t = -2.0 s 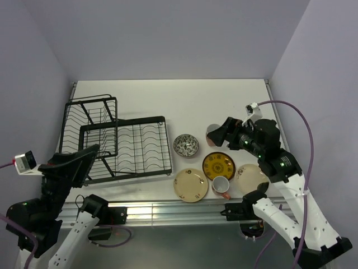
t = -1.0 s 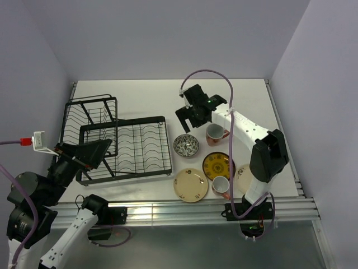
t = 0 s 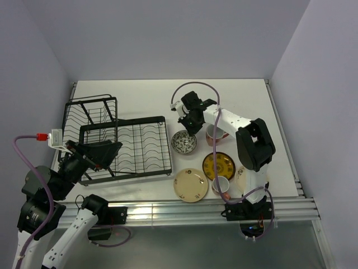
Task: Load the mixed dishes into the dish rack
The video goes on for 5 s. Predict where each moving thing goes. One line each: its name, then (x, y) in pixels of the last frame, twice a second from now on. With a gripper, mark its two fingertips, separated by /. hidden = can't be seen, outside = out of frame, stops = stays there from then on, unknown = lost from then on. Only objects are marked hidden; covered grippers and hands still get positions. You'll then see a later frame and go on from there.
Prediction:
patterned pink bowl: (184, 142) (193, 124) (170, 107) (152, 116) (149, 128) (149, 130) stops
robot's left gripper: (110, 140)/(120, 141) (114, 140)/(124, 140) (100, 136)/(108, 140) (78, 138)/(85, 145) (80, 140)/(87, 147) (79, 141)/(86, 148) (77, 141)/(85, 149) (78, 141)/(86, 149) (96, 133)/(105, 136) (107, 136)/(114, 138) (122, 133)/(131, 133)
robot's right gripper: (191, 135)/(191, 135) (202, 114)/(202, 114) (173, 100)/(173, 100) (157, 113)/(157, 113) (152, 126)/(152, 126) (149, 126)/(149, 126) (152, 129)/(152, 129) (148, 129)/(155, 116) (179, 90)/(197, 86) (217, 138)/(232, 142) (218, 136)/(233, 141)

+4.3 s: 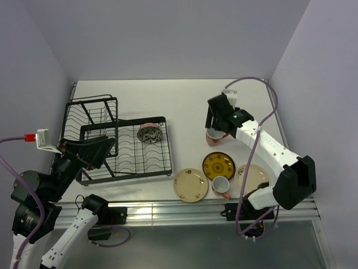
tall pink floral mug: (215, 135) (215, 135) (214, 135) (214, 136) (210, 138) (203, 135) (195, 132) (188, 131) (179, 122) (174, 115) (172, 116)
robot's left gripper: (106, 136)/(114, 137) (113, 135)/(121, 137) (133, 134)/(142, 132) (157, 133)/(170, 133) (171, 138)/(188, 138) (175, 131)/(191, 130) (178, 132)/(190, 131) (183, 136)/(184, 135) (166, 121)/(167, 121) (170, 120)/(171, 119) (171, 121)/(171, 121)
robot's right gripper: (212, 124)/(227, 127) (219, 136)/(233, 141) (215, 136)/(228, 142) (217, 137)/(223, 140) (220, 138)/(220, 138) (208, 130)/(208, 130) (203, 133)/(203, 133) (193, 130)/(206, 130) (199, 121)/(215, 125) (187, 118)/(193, 118) (186, 115)/(186, 113)

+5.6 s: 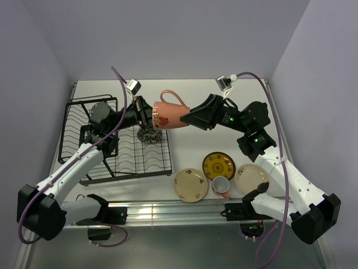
tall pink floral mug: (170, 114) (169, 115) (172, 117) (175, 130) (156, 141) (138, 146) (132, 144) stops
robot's left gripper: (172, 119)/(171, 119) (172, 123)/(171, 117) (155, 120)/(162, 114) (131, 106)/(145, 100) (108, 98)/(125, 93) (108, 103)/(125, 98) (109, 109)/(127, 105) (111, 112)/(129, 108) stops
robot's right gripper: (180, 118)/(180, 115) (179, 118)/(180, 116) (180, 118)/(183, 117) (181, 122)/(186, 122) (158, 132)/(166, 132) (136, 139)/(145, 137) (130, 141)/(139, 137) (126, 139)/(135, 134) (122, 144)/(133, 138) (130, 156)/(145, 146) (139, 147)/(139, 147)

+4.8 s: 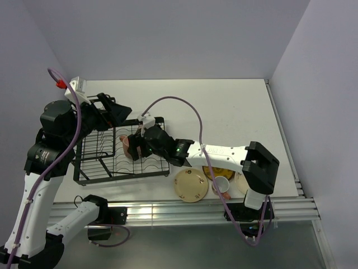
tall pink floral mug: (130, 146) (130, 146) (128, 146) (122, 141) (118, 135) stops
robot's left gripper: (112, 112)/(130, 109) (113, 112)/(130, 109) (113, 113)/(130, 109) (113, 113)/(130, 110) (116, 115)/(133, 112) (116, 115)/(132, 112) (114, 114)/(130, 110) (107, 112)/(122, 106) (105, 114)/(118, 108) stops
robot's right gripper: (129, 150)/(142, 143) (143, 150)/(143, 150) (138, 149)/(138, 149) (121, 146)/(121, 146) (126, 145)/(129, 144) (120, 141)/(130, 139) (112, 138)/(121, 142) (112, 136)/(118, 143) (112, 131)/(116, 138) (113, 136)/(118, 144) (114, 137)/(119, 144)

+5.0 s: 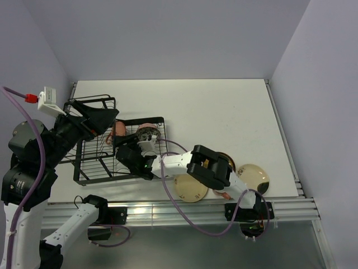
tall pink floral mug: (117, 133) (117, 134) (117, 135) (119, 138) (122, 141) (125, 144) (123, 142) (135, 141) (161, 137) (170, 142) (161, 148)
robot's left gripper: (103, 116)/(117, 110) (104, 116)/(117, 110) (104, 116)/(118, 111) (109, 117)/(122, 112) (109, 117)/(123, 112) (113, 118)/(127, 112) (113, 117)/(128, 112) (114, 117)/(130, 113) (130, 126)/(143, 128) (146, 133)/(154, 129) (147, 138)/(155, 132)
robot's right gripper: (114, 136)/(119, 144) (115, 130)/(118, 136) (118, 133)/(118, 133) (121, 136)/(121, 136) (126, 139)/(126, 139) (129, 141)/(129, 141) (128, 143)/(128, 143) (136, 142)/(136, 142) (171, 136)/(171, 136) (177, 142)/(177, 142) (171, 146)/(171, 146)

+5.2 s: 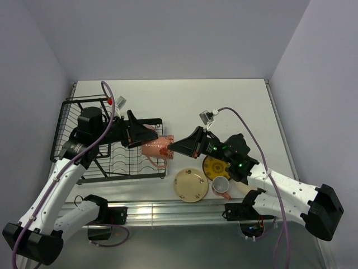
tall pink floral mug: (158, 148) (156, 142) (155, 141) (155, 141) (154, 141) (150, 141) (143, 139) (142, 145) (144, 148) stops
robot's left gripper: (149, 142)/(157, 136) (152, 144)/(157, 141) (153, 144)/(157, 141) (154, 144)/(157, 140) (151, 146)/(157, 141) (143, 143)/(152, 136) (135, 147)/(146, 135) (132, 150)/(145, 137) (136, 156)/(149, 144) stops
robot's right gripper: (168, 145)/(168, 145) (166, 138)/(166, 138) (165, 138)/(165, 138) (164, 136)/(164, 137) (162, 134)/(165, 136) (176, 130)/(188, 130) (157, 153)/(174, 142) (142, 164)/(155, 153) (137, 170)/(146, 162) (140, 166)/(146, 161) (143, 164)/(149, 160)

